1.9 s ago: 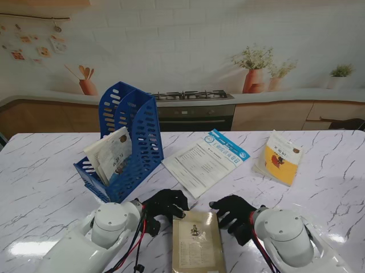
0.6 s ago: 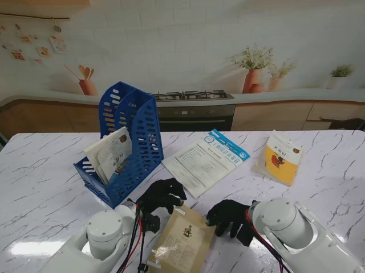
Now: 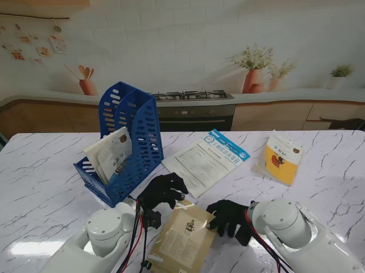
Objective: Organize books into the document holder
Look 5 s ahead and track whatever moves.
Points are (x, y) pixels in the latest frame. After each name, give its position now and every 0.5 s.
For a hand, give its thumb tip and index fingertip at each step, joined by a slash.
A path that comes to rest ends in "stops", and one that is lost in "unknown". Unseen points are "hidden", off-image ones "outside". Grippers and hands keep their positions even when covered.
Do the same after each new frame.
tan book: (182, 240) (186, 238) (196, 221) (201, 208) (206, 199) (207, 199) (208, 199) (206, 198) (188, 184) (157, 168) (123, 163)
left robot hand: (184, 197)/(188, 193) (184, 195)/(187, 191) (181, 180)/(187, 171) (191, 176)/(199, 162) (198, 175)/(207, 157) (198, 181)/(204, 164) (198, 185)/(201, 169) (198, 185)/(199, 169) (182, 173)/(180, 156) (152, 159)/(147, 141) (119, 154)/(112, 136)
right robot hand: (208, 227)/(207, 210) (208, 218)/(208, 204) (212, 199)/(209, 187) (214, 186)/(211, 174) (216, 176)/(212, 164) (215, 176)/(211, 164) (216, 174)/(211, 163) (217, 167)/(213, 157) (224, 159)/(224, 152) (232, 159)/(234, 154) (232, 163)/(234, 158)

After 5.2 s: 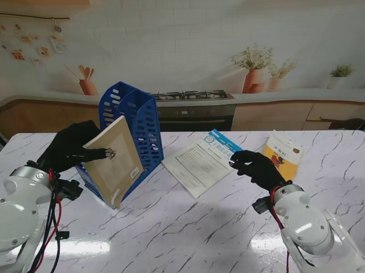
tan book: (113, 162) (96, 151) (99, 137) (107, 139) (114, 144) (117, 151) (118, 157) (116, 160) (112, 162) stops
left robot hand: (109, 153)/(102, 135) (93, 140)/(83, 123) (96, 125)/(88, 108) (106, 129)/(99, 113) (114, 135)/(108, 120) (118, 143)/(111, 127) (119, 147)/(113, 132) (119, 147)/(115, 134) (119, 144)/(117, 133) (118, 137)/(115, 122) (130, 133)/(125, 115)

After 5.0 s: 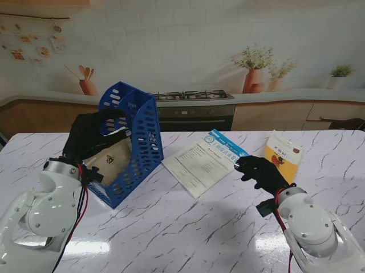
yellow and white book: (279, 159) (279, 159) (279, 159) (279, 159) (279, 159) (279, 159) (279, 159) (277, 160) (275, 165) (268, 177) (259, 192)
left robot hand: (130, 133)/(125, 115) (162, 137)/(161, 116) (181, 153)/(183, 134) (180, 169)/(183, 154) (176, 180)/(178, 167) (174, 185)/(176, 174) (174, 187)/(177, 177) (175, 186)/(177, 178) (173, 184)/(176, 177) (173, 184)/(176, 176) (173, 181)/(176, 174)
right robot hand: (234, 165)/(237, 162) (237, 165)/(239, 162) (241, 166)/(242, 162) (245, 163)/(248, 159) (248, 156)/(253, 153) (255, 145)/(258, 146) (259, 156)/(265, 155) (265, 169)/(268, 168) (262, 177)/(265, 175) (257, 191)/(260, 189) (251, 210)/(252, 207)

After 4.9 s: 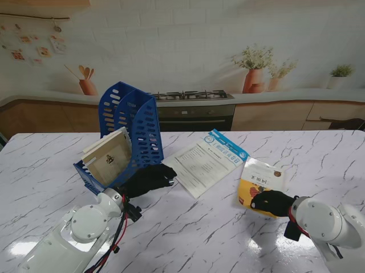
yellow and white book: (261, 188) (254, 206) (253, 211) (253, 216) (243, 226) (240, 229) (240, 229) (235, 233) (234, 234) (233, 234) (229, 235)
left robot hand: (173, 182)/(176, 175) (173, 179)/(176, 172) (171, 178)/(174, 171) (170, 177)/(172, 171) (171, 177)/(173, 171) (176, 181)/(177, 176) (189, 192)/(186, 197) (195, 195)/(191, 201) (192, 196)/(188, 201) (192, 199)/(189, 206) (191, 202)/(186, 208)
right robot hand: (252, 205)/(254, 202) (247, 224)/(246, 221) (243, 210)/(243, 207) (239, 197)/(241, 195) (219, 211)/(219, 208) (222, 211)/(224, 207) (242, 218)/(246, 220) (236, 222)/(240, 228) (246, 217)/(250, 221) (240, 215)/(248, 220) (235, 211)/(245, 217)

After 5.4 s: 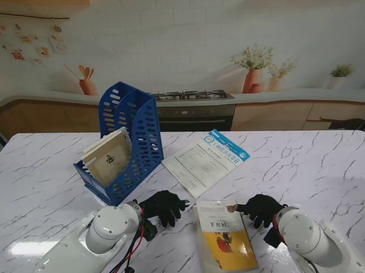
yellow and white book: (225, 235) (225, 235) (223, 236) (215, 235) (205, 234) (203, 234) (201, 233) (203, 232) (207, 228) (218, 223) (218, 217)
left robot hand: (189, 204)/(184, 210) (197, 205)/(192, 214) (199, 204)/(192, 215) (200, 205)/(192, 216) (200, 204)/(192, 213) (193, 213)/(190, 201) (191, 212)/(190, 198) (193, 210)/(193, 196) (196, 208)/(196, 193) (192, 195)/(196, 185) (195, 190)/(202, 176)
right robot hand: (233, 207)/(243, 213) (228, 205)/(239, 213) (224, 201)/(235, 211) (220, 201)/(228, 211) (216, 200)/(220, 212) (213, 200)/(219, 211) (212, 202)/(218, 212) (212, 207)/(220, 203) (213, 203)/(222, 195) (218, 194)/(227, 183) (217, 190)/(226, 177)

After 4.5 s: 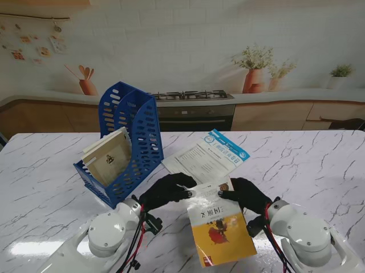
yellow and white book: (218, 222) (218, 217) (219, 212) (219, 209) (218, 207) (211, 202) (195, 189) (169, 173) (139, 165) (111, 160) (93, 153)
left robot hand: (192, 194)/(196, 184) (195, 190)/(202, 176) (198, 188)/(205, 170) (201, 192)/(202, 173) (203, 192)/(200, 170) (198, 189)/(195, 167) (185, 179)/(180, 157) (161, 165)/(154, 142) (132, 158)/(122, 134) (104, 152)/(92, 129) (87, 145)/(76, 122)
right robot hand: (218, 193)/(228, 182) (217, 190)/(226, 177) (216, 186)/(223, 171) (212, 181)/(220, 166) (210, 179)/(217, 163) (214, 173)/(217, 161) (227, 163)/(226, 159) (235, 160)/(235, 156) (237, 160)/(238, 156) (239, 159)/(240, 155) (238, 157)/(240, 153)

